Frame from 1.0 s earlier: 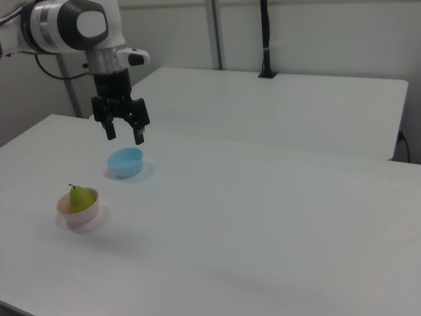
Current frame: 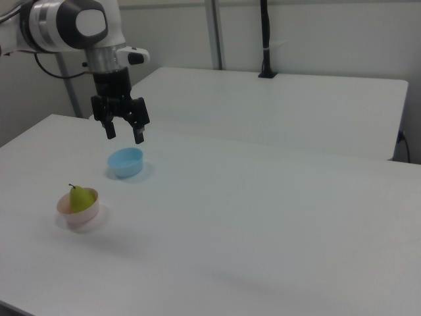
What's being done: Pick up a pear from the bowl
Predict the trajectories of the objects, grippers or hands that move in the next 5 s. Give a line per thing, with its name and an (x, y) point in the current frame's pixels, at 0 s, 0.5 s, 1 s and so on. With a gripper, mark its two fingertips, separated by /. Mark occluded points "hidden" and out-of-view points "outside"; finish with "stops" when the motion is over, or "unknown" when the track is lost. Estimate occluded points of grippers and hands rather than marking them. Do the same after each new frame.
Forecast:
green pear: (82, 200) (82, 200) (81, 200) (80, 201) (81, 196) (87, 182) (93, 168) (117, 171) (152, 188) (156, 196) (160, 204)
gripper: (140, 143)/(115, 139) (115, 150)/(89, 147) (92, 174)/(65, 174) (92, 196)/(66, 195) (92, 205)/(68, 206) (92, 203)/(72, 204) (97, 173)/(76, 173) (133, 174)/(113, 171) (164, 198)/(144, 195) (168, 208)/(145, 206) (167, 179)/(143, 177)

